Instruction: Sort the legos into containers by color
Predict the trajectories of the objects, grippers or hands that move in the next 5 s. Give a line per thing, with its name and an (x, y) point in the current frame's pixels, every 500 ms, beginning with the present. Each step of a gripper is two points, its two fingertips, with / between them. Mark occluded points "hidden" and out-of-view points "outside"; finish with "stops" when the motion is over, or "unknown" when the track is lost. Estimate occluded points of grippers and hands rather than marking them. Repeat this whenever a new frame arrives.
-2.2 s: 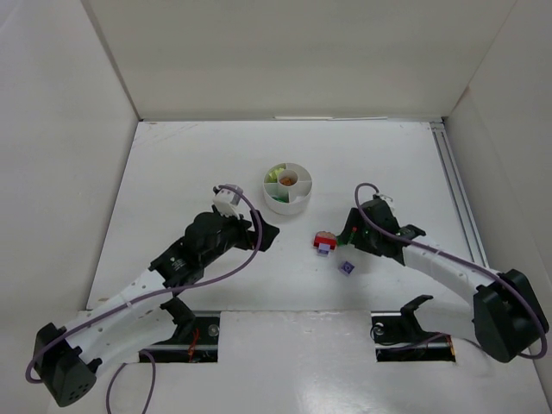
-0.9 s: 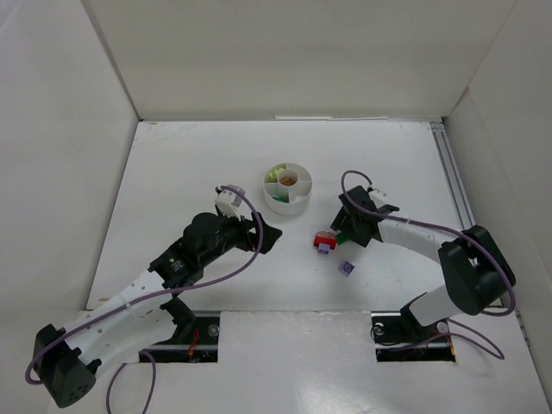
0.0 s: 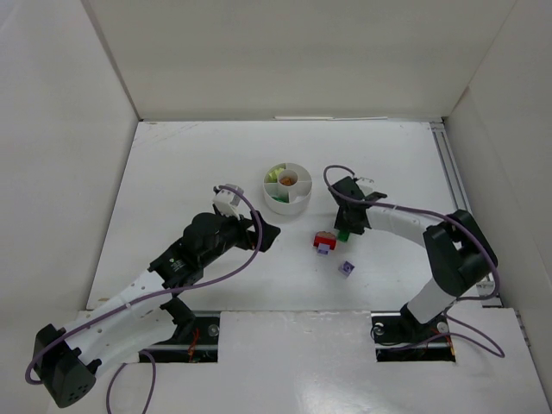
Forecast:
green lego brick: (344, 234) hidden (302, 210) (301, 210) (300, 210) (299, 210) (291, 203) (280, 195) (274, 190) stops
robot's left gripper: (253, 220)/(279, 228) (259, 205)/(285, 211) (282, 203)/(300, 212) (298, 209)/(305, 212) (298, 207)/(302, 209) (299, 205)/(301, 207) (273, 180)/(276, 180) (269, 177)/(273, 177) (270, 182)/(273, 182) (263, 181)/(279, 180) (248, 185)/(279, 184)
robot's right gripper: (342, 226)/(352, 229) (320, 189)/(327, 181) (297, 219)/(299, 207) (297, 220)/(298, 208) (297, 220)/(298, 207) (297, 215)/(299, 202) (304, 213)/(316, 179) (343, 198)/(366, 174) (350, 198)/(373, 176) (350, 202)/(374, 180) (354, 220)/(376, 205)

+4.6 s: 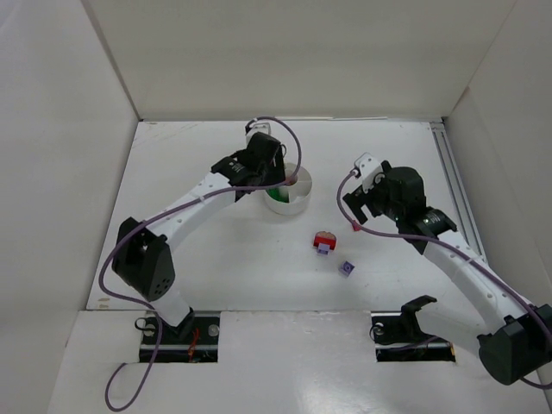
small red lego: (355, 226) (355, 226) hidden (351, 221) (319, 189) (298, 184) hidden hidden hidden hidden hidden
robot's left gripper: (260, 179)/(280, 178) (244, 190)/(276, 189) (242, 200)/(272, 199) (242, 200)/(273, 199) (237, 204)/(267, 200) (237, 206)/(266, 201) (237, 208)/(267, 204) (243, 211)/(272, 207) (246, 215)/(274, 213) stops
robot's right gripper: (351, 203)/(375, 182) (354, 225)/(375, 211) (354, 229)/(367, 221) (353, 226)/(357, 224) (326, 195)/(329, 191) (301, 188)/(303, 184) (297, 191)/(305, 179) (319, 217)/(329, 199) (334, 249)/(346, 232) (327, 252)/(338, 232) (337, 256)/(351, 237)

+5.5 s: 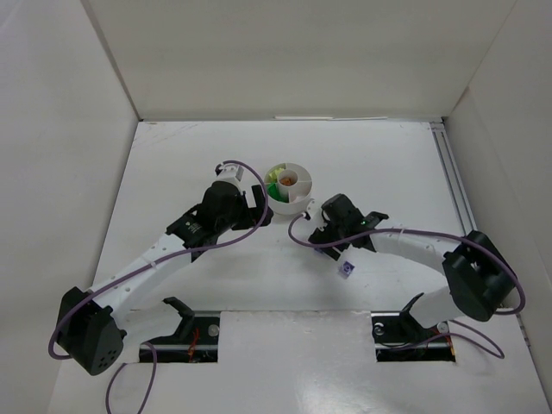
large red lego: hidden (314, 239) (314, 237) (313, 237) (310, 238) (306, 235) (305, 229) (310, 211) stops
light purple square lego: (320, 248) (315, 245) (316, 244) (315, 245) (307, 245) (303, 242) (301, 236) (306, 218) stops
rounded purple lego with orange pattern: hidden hidden (313, 232) (313, 231) hidden hidden hidden (313, 205) stops
robot's left gripper: (243, 214)/(272, 212) (244, 214)/(273, 212) (261, 213)/(287, 215) (259, 213)/(286, 215) (258, 213)/(285, 215) (257, 213)/(285, 214) (262, 218)/(288, 222) (281, 215)/(301, 223) (295, 224)/(311, 231) (298, 220)/(311, 225) (301, 219)/(313, 224)
robot's right gripper: (328, 250)/(340, 230) (323, 243)/(327, 235) (318, 235)/(324, 226) (324, 244)/(332, 230) (314, 246)/(322, 232) (309, 244)/(315, 231) (307, 237)/(314, 224) (311, 221)/(319, 206) stops

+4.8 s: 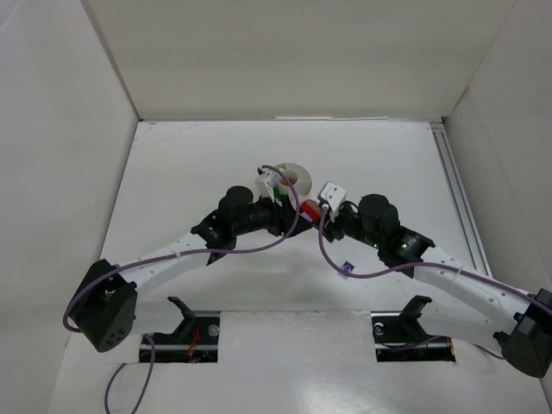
large red lego: (310, 211) (311, 211) (310, 210) (330, 187) (349, 185) (359, 185) (365, 186) (367, 186) (366, 187) (347, 200) (339, 202)
light purple square lego: (306, 218) (307, 217) (306, 216) (293, 226) hidden hidden hidden hidden hidden hidden hidden
rounded purple lego with orange pattern: (314, 205) (315, 205) (314, 204) (334, 183) hidden hidden hidden hidden hidden (351, 196) (343, 197)
robot's left gripper: (300, 219)/(311, 223) (304, 219)/(314, 224) (304, 218)/(310, 220) (291, 227)/(297, 229) (295, 193)/(304, 192) (295, 187)/(304, 184) (294, 189)/(303, 186) (295, 190)/(305, 187) (291, 191)/(309, 184) (300, 196)/(323, 193) (321, 199)/(339, 205)
robot's right gripper: (309, 221)/(318, 207) (309, 221)/(318, 207) (310, 219)/(319, 205) (329, 198)/(342, 188) (348, 196)/(362, 187) (359, 197)/(373, 189) (364, 198)/(378, 190) (366, 198)/(381, 190) (365, 199)/(379, 190) (348, 210)/(358, 197) (336, 212)/(344, 197)

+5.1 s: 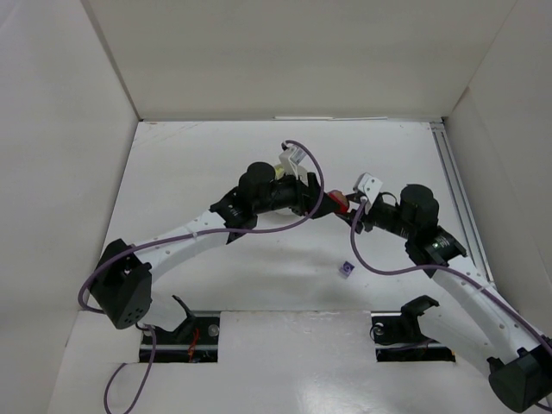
large red lego: (337, 203) (336, 199) (333, 199) (322, 208) (314, 226) (312, 228) (313, 228) (310, 225) (286, 213) (249, 180) (235, 184)
rounded purple lego with orange pattern: (341, 198) (340, 195) (337, 195) (327, 204) (321, 223) (319, 226) (319, 225) (325, 220) (337, 196) (311, 170) (297, 172)
robot's left gripper: (325, 198)/(339, 204) (328, 198)/(336, 201) (328, 197)/(334, 198) (316, 201)/(321, 204) (310, 221)/(312, 229) (311, 223)/(312, 232) (312, 223)/(313, 232) (310, 220)/(311, 229) (283, 205)/(289, 211) (234, 179)/(243, 176) (223, 183)/(232, 179)
robot's right gripper: (335, 211)/(343, 197) (333, 209)/(341, 195) (332, 208)/(341, 194) (326, 221)/(340, 194) (327, 238)/(326, 209) (323, 234)/(321, 209) (315, 230)/(314, 219) (322, 223)/(322, 212) (334, 198)/(337, 189) (300, 175)/(307, 165) (291, 176)/(298, 168)

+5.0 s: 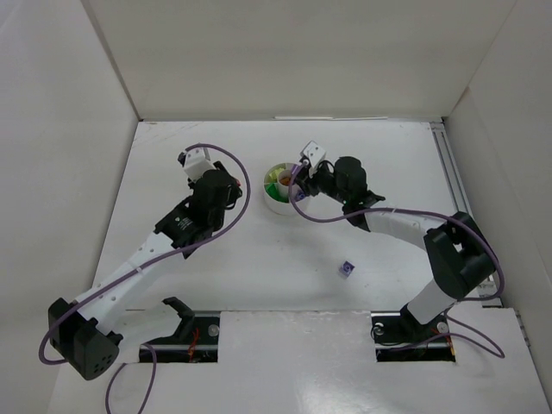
large red lego: (235, 184) (234, 185) hidden hidden (243, 189) (246, 190) (247, 191) (248, 190) (253, 186) (257, 179) (250, 175)
rounded purple lego with orange pattern: (297, 173) (301, 181) (302, 186) (302, 190) (303, 192) (303, 192) (303, 192) (303, 192) (303, 192) (303, 192) hidden
robot's left gripper: (223, 183)/(232, 179) (222, 184)/(230, 180) (222, 185)/(231, 181) (224, 186)/(232, 182) (233, 187)/(242, 184) (236, 188)/(245, 185) (236, 188)/(245, 186) (237, 188)/(247, 186) (243, 183)/(253, 183) (247, 175)/(256, 175) (240, 172)/(249, 172)
robot's right gripper: (291, 176)/(298, 168) (296, 185)/(303, 177) (292, 190)/(305, 175) (314, 206)/(332, 185) (332, 271)/(347, 250) (338, 277)/(355, 259) (339, 276)/(354, 262) (343, 270)/(349, 263) (333, 231)/(339, 223) (312, 194)/(317, 185) (290, 199)/(294, 190)

